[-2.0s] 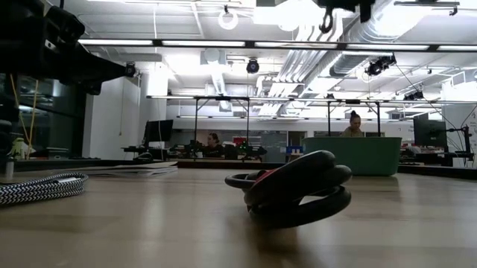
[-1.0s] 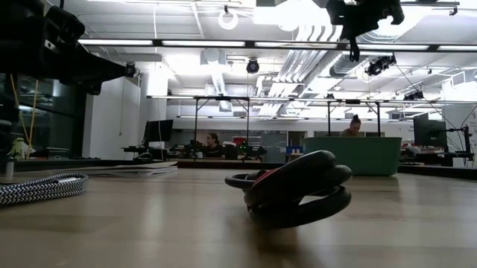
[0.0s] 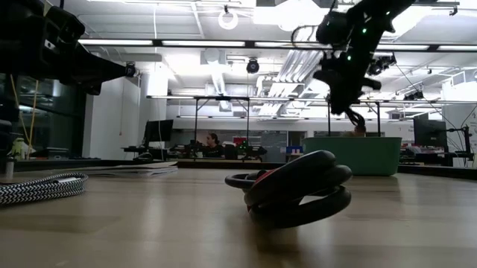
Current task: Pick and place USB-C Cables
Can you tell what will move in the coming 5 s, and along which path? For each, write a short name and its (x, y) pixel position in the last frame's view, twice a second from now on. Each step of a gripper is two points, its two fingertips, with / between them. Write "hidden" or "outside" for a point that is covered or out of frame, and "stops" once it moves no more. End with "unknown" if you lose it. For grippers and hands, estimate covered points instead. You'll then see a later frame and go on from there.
robot's right gripper: (335, 114)/(337, 114) (342, 146)/(344, 145) (335, 169)/(337, 168) (332, 168)/(334, 168) (331, 169)/(334, 168) (330, 168)/(334, 168) (326, 168)/(333, 167) (325, 169)/(333, 166) (325, 169)/(333, 166) (322, 159)/(330, 157) (319, 133)/(326, 133)

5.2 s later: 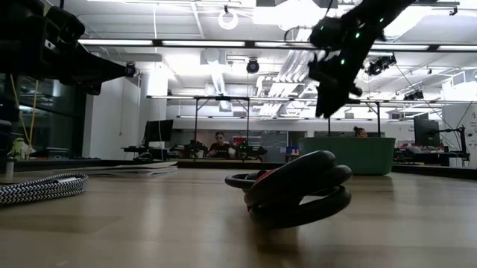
robot's right gripper: (318, 115)/(326, 117) (318, 65)/(324, 69) (309, 49)/(313, 56) outside/(318, 1) outside outside outside outside outside outside (384, 16)/(384, 16)

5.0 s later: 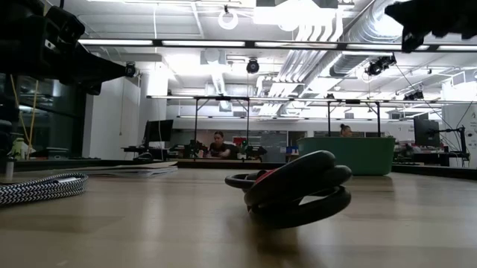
robot's left gripper: (132, 73)/(132, 73) (132, 73)/(132, 73) (132, 73)/(132, 73) (131, 73)/(131, 72) (130, 73)/(129, 72) (132, 77)/(127, 69) (131, 40)/(130, 30) outside outside (133, 32)/(103, 11) (124, 137)/(61, 152)
robot's right gripper: (384, 13)/(384, 13) (375, 43)/(375, 43) (372, 57)/(372, 57) (372, 57)/(372, 57) (372, 57)/(372, 57) (372, 57)/(372, 57) (372, 57)/(372, 57) (372, 57)/(372, 57) (372, 59)/(372, 59) (372, 59)/(372, 59) (370, 67)/(370, 67)

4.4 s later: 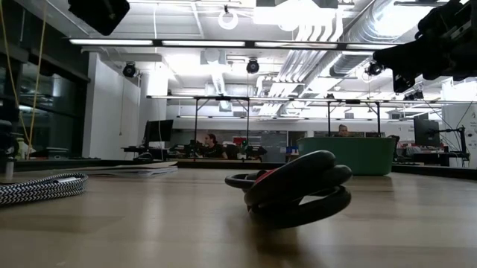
black-and-white braided cable: (36, 190) (36, 190) (36, 190) (35, 190) (27, 193) (78, 112) (158, 40) (194, 40) (207, 47) (223, 49) (229, 47)
robot's left gripper: (133, 25)/(107, 3) (122, 132)/(61, 145) (126, 192)/(60, 218) (133, 206)/(75, 227) (118, 214)/(115, 215) (128, 194)/(128, 194) (211, 13)/(211, 13) (204, 39)/(204, 39) (209, 46)/(209, 46) (235, 49)/(235, 49) (235, 44)/(235, 44)
robot's right gripper: (372, 59)/(372, 59) (371, 65)/(371, 65) (370, 68)/(370, 68) (370, 69)/(370, 69) (370, 69)/(370, 69) (370, 69)/(370, 69) (370, 70)/(370, 70) (370, 71)/(370, 71) (369, 65)/(369, 65) (356, 37)/(356, 38) (315, 24)/(313, 31)

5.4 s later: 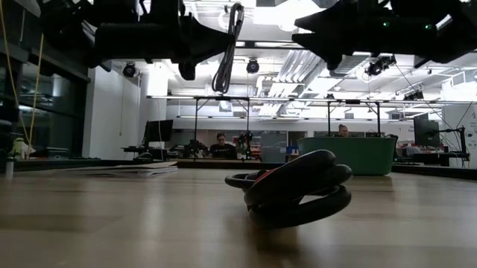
black-and-white braided cable: (229, 48) (236, 50) (237, 45) (237, 46) (237, 46) (237, 48) (267, 60) (295, 72) (315, 70) (330, 66) (329, 70)
robot's left gripper: (237, 44)/(237, 44) (245, 45)/(245, 45) (245, 42)/(245, 42) (245, 43)/(245, 43) (245, 43)/(245, 43) (244, 45)/(246, 40) (219, 43)/(220, 33) (179, 34)/(178, 23) stops
robot's right gripper: (292, 25)/(290, 38) (247, 22)/(248, 37) (231, 22)/(233, 37) (232, 26)/(232, 36) (232, 31)/(232, 32) (232, 32)/(232, 32) (253, 43)/(253, 44) (280, 59)/(280, 60) (319, 52)/(319, 52) (320, 51)/(320, 52) (313, 37)/(313, 37)

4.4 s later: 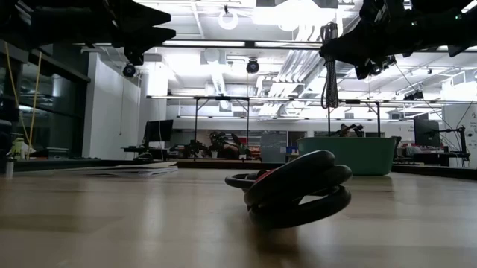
black-and-white braided cable: (330, 65) (330, 69) (329, 73) (335, 94) (351, 119) hidden hidden hidden hidden hidden hidden
robot's right gripper: (320, 51)/(320, 52) (314, 39)/(314, 39) (309, 54)/(310, 54) (323, 94)/(323, 93) (340, 126)/(341, 126) (337, 136)/(337, 136) (334, 158)/(334, 158) (333, 163)/(333, 163) (333, 163)/(333, 163) (328, 164)/(333, 161) (325, 154)/(330, 151)

